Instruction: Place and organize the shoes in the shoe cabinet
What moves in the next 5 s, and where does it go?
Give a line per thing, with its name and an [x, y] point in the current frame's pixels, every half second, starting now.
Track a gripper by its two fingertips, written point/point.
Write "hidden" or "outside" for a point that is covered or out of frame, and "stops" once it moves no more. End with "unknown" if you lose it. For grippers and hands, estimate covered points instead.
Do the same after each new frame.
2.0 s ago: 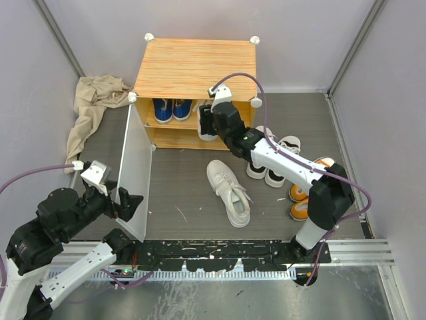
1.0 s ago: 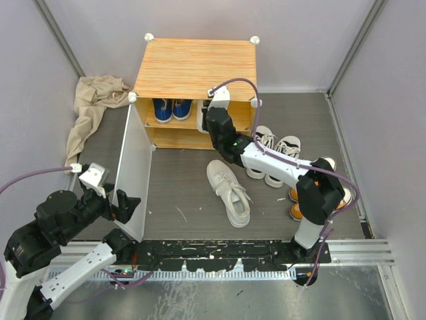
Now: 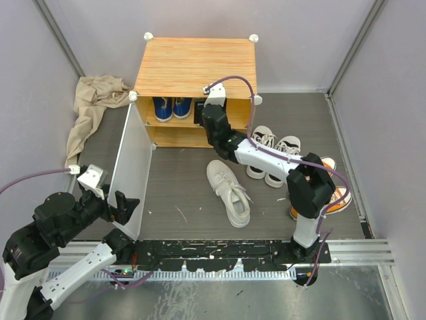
white sneaker: [229, 193] [229, 193] [229, 193] [229, 193] [229, 193] [229, 193] [229, 192] [232, 180] [228, 147] [237, 130] [238, 125]
robot's left gripper: [114, 187]/[138, 199] [115, 186]/[139, 198] [120, 184]/[144, 196] [122, 184]/[145, 196] [124, 184]/[147, 196] [124, 184]/[147, 196] [124, 184]/[147, 196] [123, 184]/[147, 196] [121, 184]/[144, 197] [119, 185]/[141, 199] [117, 185]/[140, 200]
robot's right gripper: [199, 107]/[214, 106] [212, 154]/[232, 149] [232, 203]/[250, 197] [236, 216]/[253, 210] [236, 214]/[252, 209] [240, 204]/[257, 200] [242, 204]/[245, 203] [249, 188]/[251, 188] [246, 164]/[247, 164] [253, 142]/[254, 143] [249, 137]/[251, 138]

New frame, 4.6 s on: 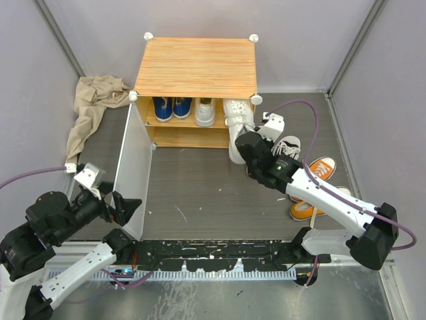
white sneaker: [240, 127] [237, 124] [236, 122] [236, 121] [237, 121] [237, 121] [237, 121] [236, 118] [235, 115] [234, 112] [234, 110]
robot's right gripper: [252, 141]/[253, 141] [249, 138]/[250, 138] [239, 116]/[250, 122] [236, 110]/[246, 115] [233, 113]/[246, 117] [235, 136]/[253, 135] [233, 142]/[248, 140] [241, 136]/[243, 136] [235, 130]/[238, 130] [231, 132]/[252, 130] [227, 126]/[245, 125]

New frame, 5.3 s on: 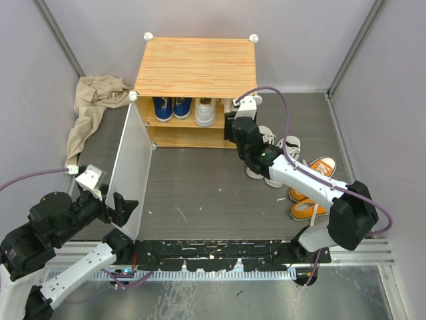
robot's right gripper: [229, 124]/[243, 123] [230, 119]/[243, 119] [229, 114]/[242, 114] [227, 115]/[240, 115] [226, 110]/[252, 109] [226, 117]/[249, 116] [236, 113]/[238, 113] [236, 109]/[241, 109] [232, 106]/[238, 106] [229, 113]/[248, 116] [243, 138]/[267, 140]

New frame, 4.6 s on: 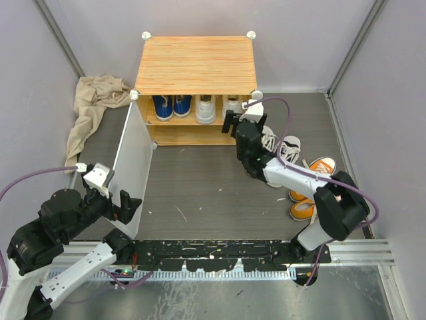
black sneaker with white laces: [260, 152] [260, 152] [260, 152] [254, 157] [219, 184] [208, 192] stops
black sneaker with white laces: [283, 161] [283, 161] [283, 161] [283, 162] [286, 165] [286, 165] [286, 165] [286, 166] [283, 169] [260, 178] [208, 192]
translucent white cabinet door: [131, 171] [132, 171] [134, 171] [134, 171] [134, 171] [133, 171] [136, 169] [139, 166] stops
robot's left gripper: [116, 186]/[141, 199] [118, 185]/[142, 198] [120, 185]/[144, 198] [121, 185]/[145, 198] [121, 185]/[145, 198] [119, 185]/[143, 197] [122, 182]/[146, 194] [133, 175]/[157, 187] [132, 175]/[156, 187] [131, 180]/[153, 194] [129, 182]/[151, 196]
robot's right gripper: [230, 116]/[251, 118] [244, 147]/[268, 148] [245, 162]/[265, 162] [257, 165]/[257, 165] [226, 195]/[227, 195] [210, 215]/[228, 205] [253, 164]/[277, 166] [266, 171]/[286, 174] [270, 173]/[273, 174] [254, 184]/[255, 184] [206, 200]/[207, 200]

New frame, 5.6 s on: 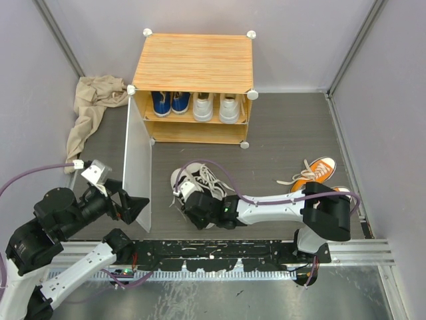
black sneaker with white laces: [208, 191] [208, 191] [212, 189] [214, 187] [214, 187] [214, 187] [217, 173] [220, 154] [221, 140] [223, 137] [224, 137]
black sneaker with white laces: [190, 199] [188, 206] [192, 202] [194, 198] [194, 198] [194, 198] [196, 183] [199, 161] [201, 144] stops
robot's right gripper: [193, 220]/[196, 216] [186, 224]/[187, 223] [194, 213]/[196, 211] [188, 214]/[206, 198] [200, 205]/[219, 194] [198, 210]/[214, 200] [212, 197]/[214, 197] [216, 159]/[218, 159] [214, 148]/[216, 147] [208, 145]/[222, 141] [213, 143]/[230, 140]

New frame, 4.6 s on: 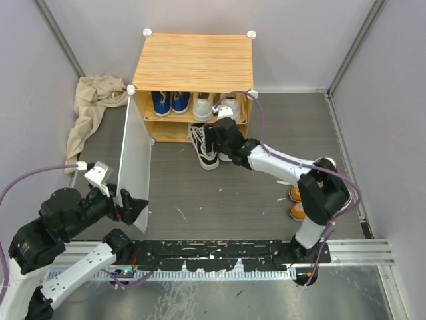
black sneaker with white laces: [224, 137] [224, 137] [226, 137] [232, 132] [235, 127] stops
black sneaker with white laces: [203, 143] [203, 143] [203, 143] [203, 143] [203, 143] [204, 142] [204, 142] [204, 141] [206, 140] [208, 134] [212, 126]
robot's right gripper: [207, 143]/[222, 140] [215, 147]/[232, 144] [223, 148]/[231, 147] [234, 142]/[235, 141] [235, 131]/[236, 131] [231, 127]/[239, 126] [221, 143]/[238, 139] [205, 160]/[220, 152] [210, 155]/[211, 154] [213, 138]/[215, 138] [215, 130]/[217, 130]

